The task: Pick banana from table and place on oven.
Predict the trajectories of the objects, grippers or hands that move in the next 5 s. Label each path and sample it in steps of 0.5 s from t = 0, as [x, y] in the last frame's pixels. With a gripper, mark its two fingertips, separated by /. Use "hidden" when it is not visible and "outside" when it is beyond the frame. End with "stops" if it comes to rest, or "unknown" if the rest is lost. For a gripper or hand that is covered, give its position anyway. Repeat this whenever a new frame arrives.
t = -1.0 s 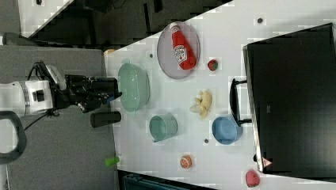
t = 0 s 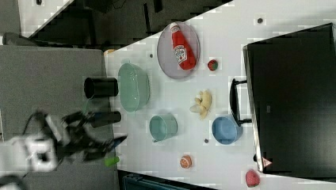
peeled plush banana: [203, 104] [203, 104] [203, 104] [202, 105] [200, 106] [191, 106] [182, 107] [148, 103] [131, 98] [206, 92] [237, 104]
black two-finger gripper: [110, 114]/[127, 136] [157, 107]/[171, 125] [182, 104]/[195, 122] [191, 106]/[204, 120] [197, 107]/[209, 118] [187, 108]/[196, 116] [177, 109]/[183, 115] [142, 105]/[150, 113] [125, 100]/[133, 109] [197, 93]/[205, 101] [217, 98]/[229, 109]

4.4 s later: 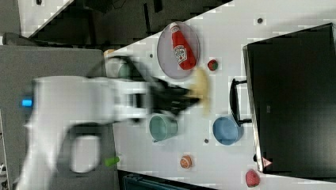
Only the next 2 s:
peeled plush banana: [200, 90] [231, 102] [262, 114] [279, 121] [279, 121]
black two-finger gripper: [193, 91]/[200, 99] [213, 97]/[224, 107] [232, 103]/[248, 115] [205, 106]/[222, 123] [118, 106]/[135, 129]

